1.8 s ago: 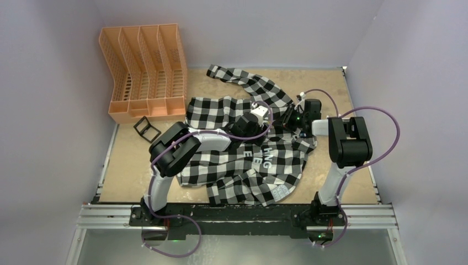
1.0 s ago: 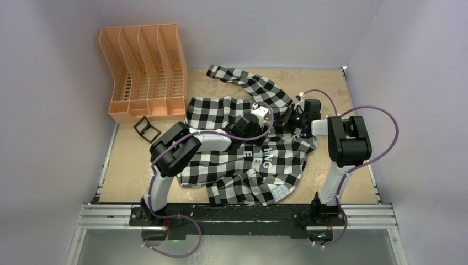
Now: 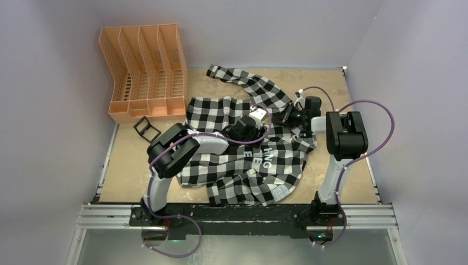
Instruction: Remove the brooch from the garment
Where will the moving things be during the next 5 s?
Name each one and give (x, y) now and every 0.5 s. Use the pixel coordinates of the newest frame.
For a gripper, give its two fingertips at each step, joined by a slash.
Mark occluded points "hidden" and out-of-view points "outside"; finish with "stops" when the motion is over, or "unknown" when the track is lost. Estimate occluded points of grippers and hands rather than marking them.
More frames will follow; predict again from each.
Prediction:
small gold brooch: (266, 121) (267, 117) (268, 111) (270, 103) (261, 112) hidden (243, 137) (242, 136) (239, 137) stops
robot's left gripper: (253, 134)/(263, 140) (252, 135)/(262, 141) (251, 136)/(261, 141) (248, 134)/(259, 140) (225, 134)/(238, 137) (211, 134)/(226, 134) (214, 134)/(227, 132) (215, 131)/(225, 129) (228, 131)/(234, 130) (233, 134)/(237, 133) (236, 137)/(236, 137)
robot's right gripper: (271, 120)/(271, 120) (271, 116)/(271, 116) (271, 110)/(271, 110) (277, 97)/(277, 97) (265, 112)/(265, 112) (245, 130)/(245, 130) (242, 139)/(242, 139) (240, 144)/(240, 144) (238, 141)/(238, 141) (235, 144)/(235, 144) (235, 144)/(235, 144)

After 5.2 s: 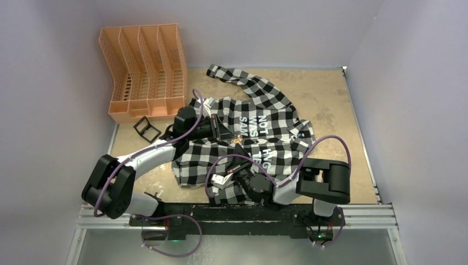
robot's right gripper: (234, 145)/(235, 144) (232, 143)/(242, 134) (236, 137)/(253, 127) (238, 131)/(252, 127) (236, 134)/(248, 131) (236, 133)/(248, 130) (237, 133)/(249, 130) (239, 134)/(251, 131) (240, 131)/(247, 132) (237, 133)/(241, 136) (234, 136)/(236, 137)

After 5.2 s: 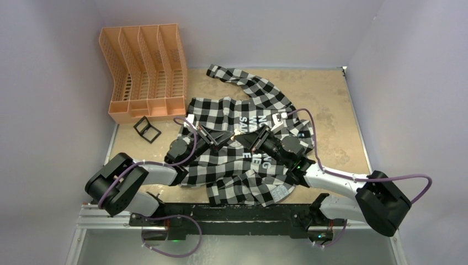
small gold brooch: (236, 135) (235, 137) (233, 139) (232, 139) (233, 142) (232, 148) (231, 149) (230, 147) (227, 142) (225, 138) (225, 136)
robot's left gripper: (234, 132)/(234, 132) (233, 134)/(233, 133) (227, 136)/(227, 135) (228, 138)/(229, 138) (230, 139)/(231, 140) (230, 140)/(231, 140) (231, 142)/(231, 142) (230, 140)/(230, 140) (223, 139)/(223, 138) (221, 133)/(221, 133) (221, 132)/(221, 132)
robot's right gripper: (235, 136)/(236, 137) (236, 136)/(236, 137) (236, 141)/(236, 141) (234, 140)/(234, 140) (234, 142)/(234, 142) (234, 145)/(234, 145) (233, 146)/(233, 146) (233, 146)/(233, 143) (234, 147)/(236, 142) (231, 149)/(233, 146) (227, 152)/(229, 149)

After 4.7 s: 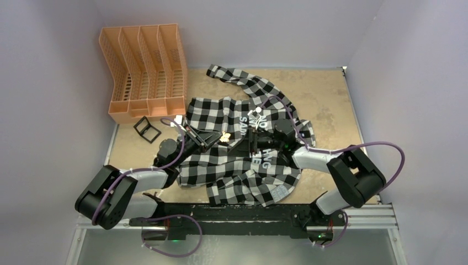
robot's right gripper: (228, 153)/(230, 150) (227, 151)/(228, 147) (226, 148)/(227, 145) (225, 145)/(226, 143) (224, 144)/(225, 142) (228, 138)/(233, 133) (231, 140)/(234, 138) stops

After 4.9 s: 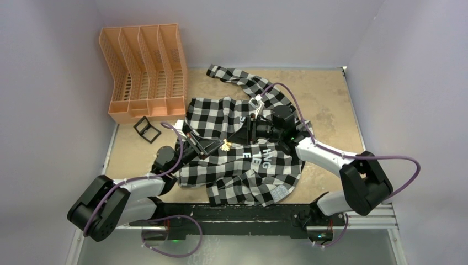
small gold brooch: (226, 145) (226, 146) (226, 146) (226, 146) (227, 145) (227, 144) (227, 144) (229, 143) (230, 143) (231, 144) (234, 140)
robot's left gripper: (223, 141)/(223, 141) (224, 141)/(224, 141) (224, 141)/(224, 141) (223, 141)/(223, 141) (223, 140)/(223, 140) (223, 140)/(223, 140) (222, 140)/(223, 140) (226, 138)/(226, 138) (227, 139)/(227, 139) (228, 139)/(228, 138) (225, 129)/(229, 130)
robot's right gripper: (228, 139)/(231, 137) (226, 141)/(229, 139) (225, 141)/(229, 139) (226, 139)/(229, 137) (227, 137)/(231, 135) (230, 133)/(235, 130) (234, 141)/(238, 138) (232, 141)/(233, 140) (233, 139)/(234, 138) (234, 139)/(234, 139) (238, 136)/(238, 136)

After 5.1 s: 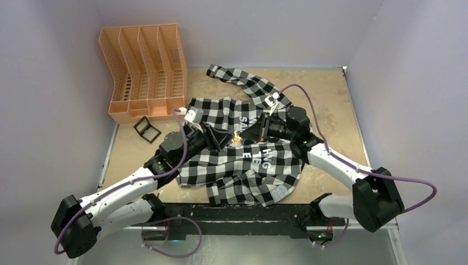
small gold brooch: (236, 138) (240, 127) (241, 127) (242, 126) (244, 125) (245, 124) (246, 125) (246, 126) (228, 123) (201, 116) (181, 116)
robot's left gripper: (227, 130)/(233, 133) (227, 131)/(237, 140) (227, 132)/(234, 144) (235, 128)/(242, 138) (240, 128)/(244, 134) (245, 126)/(247, 130) (246, 126)/(246, 127) (244, 128)/(245, 128) (227, 119)/(228, 120) (200, 118)/(200, 118) (177, 120)/(178, 119)
robot's right gripper: (240, 134)/(240, 134) (245, 124)/(245, 124) (247, 123)/(247, 123) (247, 123)/(247, 123) (249, 122)/(249, 122) (251, 122)/(251, 122) (251, 123)/(251, 123) (250, 121)/(253, 123) (250, 112)/(259, 118) (253, 115)/(267, 119) (257, 119)/(274, 120)

